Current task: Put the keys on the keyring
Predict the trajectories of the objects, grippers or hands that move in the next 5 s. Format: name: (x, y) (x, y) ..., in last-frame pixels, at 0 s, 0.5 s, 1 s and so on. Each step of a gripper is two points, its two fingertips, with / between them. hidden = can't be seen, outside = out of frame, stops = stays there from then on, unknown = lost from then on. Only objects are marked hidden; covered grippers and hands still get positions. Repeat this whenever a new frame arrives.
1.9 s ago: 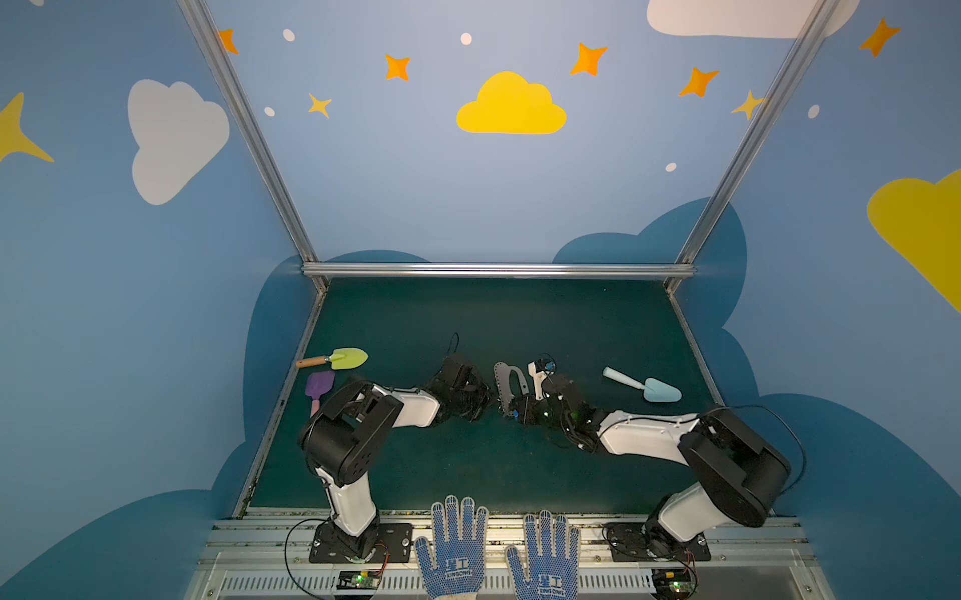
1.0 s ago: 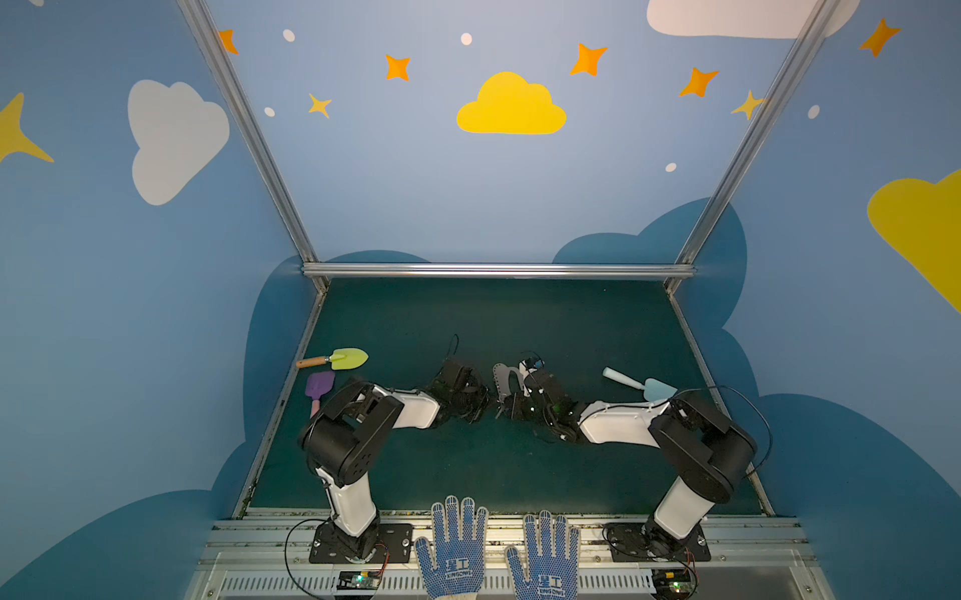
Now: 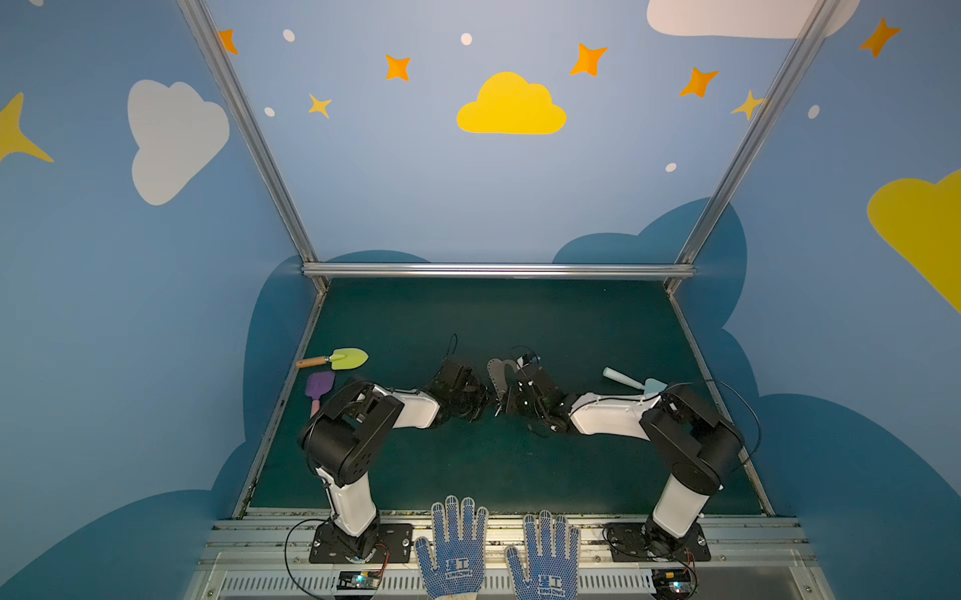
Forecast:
metal key holder plate with rings: (502, 382) (498, 384) (495, 386) (492, 387) (490, 390) (486, 390) (497, 390) (507, 399) (513, 407) stops
key with blue tag: (500, 408) (499, 410) (498, 412) (497, 414) (495, 417) (495, 418) (499, 420) (506, 428) (513, 435) stops
right gripper: (502, 399)/(503, 403) (500, 401)/(501, 405) (498, 402)/(500, 407) (497, 404)/(498, 408) (494, 406)/(496, 411) (493, 406)/(494, 411) (494, 408)/(496, 412) (498, 416)/(501, 420) (506, 423)/(510, 427) stops

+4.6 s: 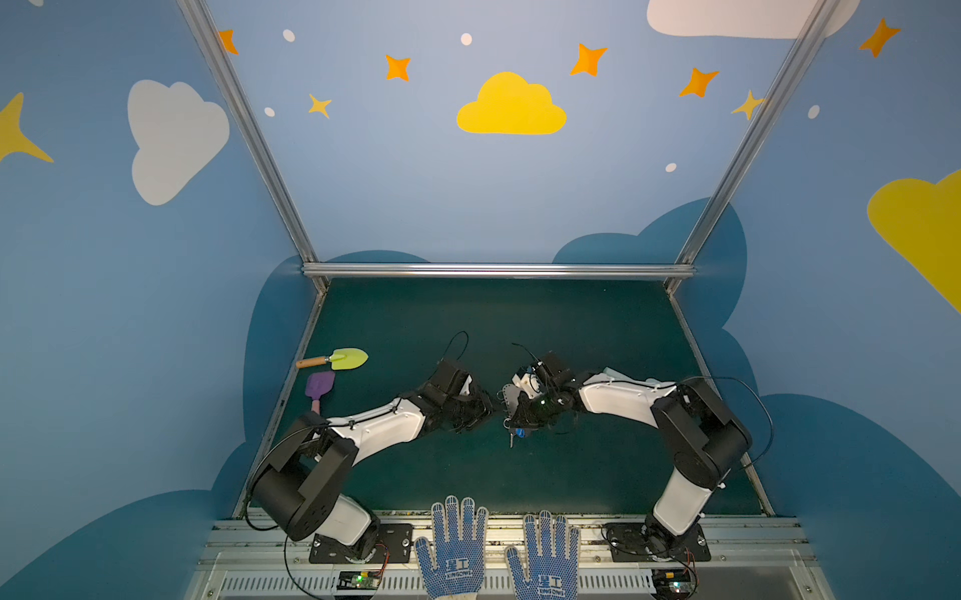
key with blue tag: (517, 435) (517, 432) (517, 430) (516, 427) (514, 426) (512, 423) stops

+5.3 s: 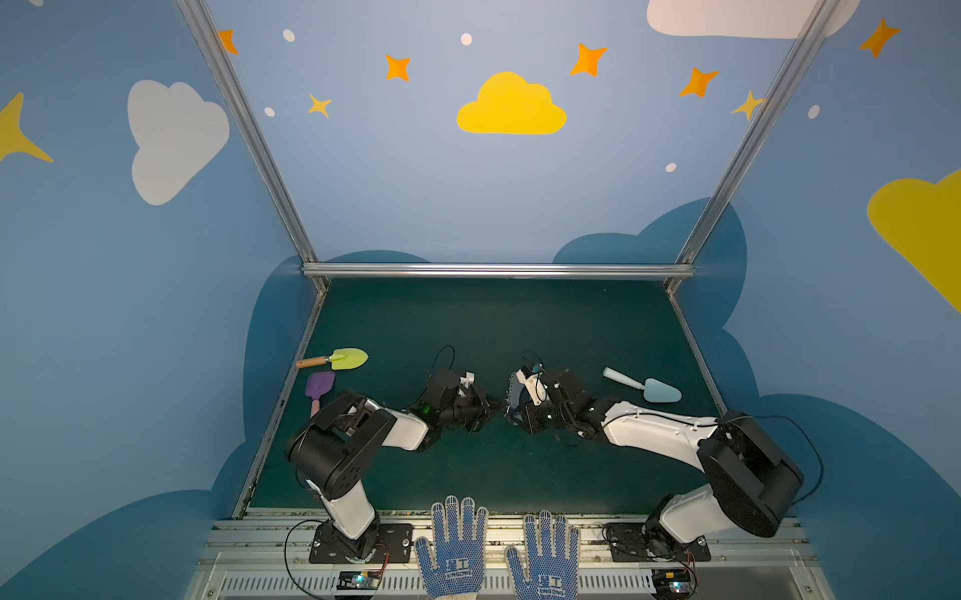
metal key holder plate with rings: (518, 399) (517, 397) (512, 399) (509, 395) (508, 400) (508, 410) (510, 412) (500, 408) (494, 407) (487, 406) (480, 408)
key with blue tag: (515, 417) (517, 414) (515, 414) (517, 401) (520, 393) (522, 388) (520, 384) (521, 383) (528, 393) (535, 402) (536, 405)
left gripper: (505, 402)/(505, 406) (505, 400)/(505, 405) (503, 399)/(503, 403) (501, 385)/(501, 390) (504, 392)/(504, 397) (512, 408)/(512, 414) (522, 413)/(520, 419) (504, 404)/(502, 410) (493, 399)/(492, 404) (482, 393)/(481, 398) (468, 387)/(466, 394)
right gripper: (517, 415)/(520, 421) (515, 409)/(518, 415) (509, 409)/(512, 415) (510, 397)/(513, 403) (514, 385)/(517, 390) (518, 376)/(521, 380) (515, 372)/(518, 377) (517, 372)/(520, 377) (525, 381)/(528, 386) (534, 391)/(536, 395) (536, 394)/(538, 399)

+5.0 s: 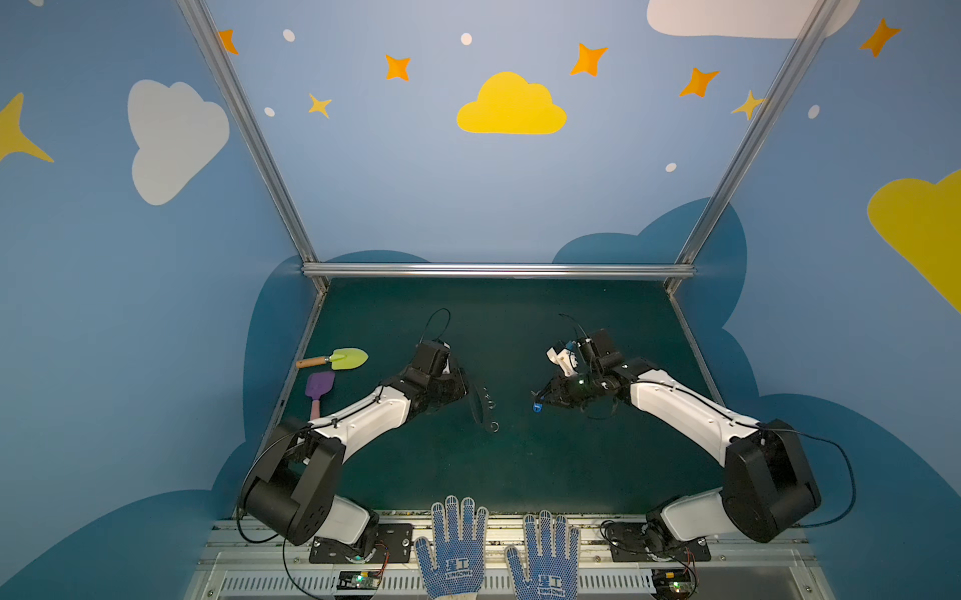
key with blue tag: (536, 405) (535, 411) (525, 410) (521, 410) (520, 411) (520, 411) (515, 408) (518, 428) stops
left gripper: (468, 387)/(466, 394) (462, 383)/(458, 393) (487, 386)/(485, 393) (507, 390)/(507, 396) (517, 391)/(517, 397) (518, 391)/(517, 399) (515, 397)/(513, 403) (509, 403)/(507, 409) (510, 406)/(508, 412) (530, 411)/(524, 417) (536, 414)/(529, 419)
right gripper: (536, 394)/(538, 399) (534, 401)/(535, 405) (523, 400)/(525, 404) (518, 400)/(519, 404) (517, 400)/(517, 405) (518, 400)/(518, 405) (514, 395)/(515, 399) (516, 415)/(518, 419) (533, 424)/(541, 429) (559, 423)/(565, 429) (568, 423)/(573, 429)

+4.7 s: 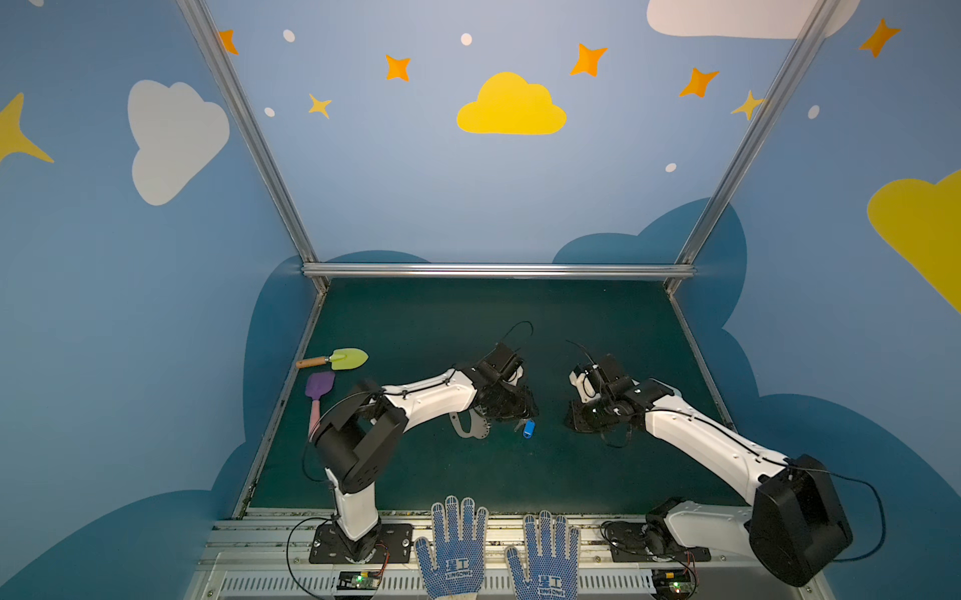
key with blue tag: (526, 427) (525, 428) (524, 429) (526, 424) (530, 415) (533, 406) (530, 394) (530, 391) (527, 394) (523, 396) (530, 393)
left gripper: (538, 412)/(530, 418) (536, 414)/(528, 419) (534, 416)/(525, 420) (533, 412)/(525, 415) (534, 403)/(527, 407) (534, 395)/(529, 399) (529, 382)/(526, 387) (528, 379)/(525, 384) (526, 378)/(522, 385) (515, 372)/(511, 381) (495, 384)/(489, 393)
right gripper: (569, 423)/(575, 429) (567, 422)/(572, 428) (564, 422)/(569, 428) (558, 414)/(562, 420) (549, 402)/(552, 408) (541, 389)/(542, 395) (534, 383)/(534, 389) (531, 381)/(531, 387) (529, 381)/(529, 385) (527, 384)/(527, 387) (534, 382)/(534, 386)

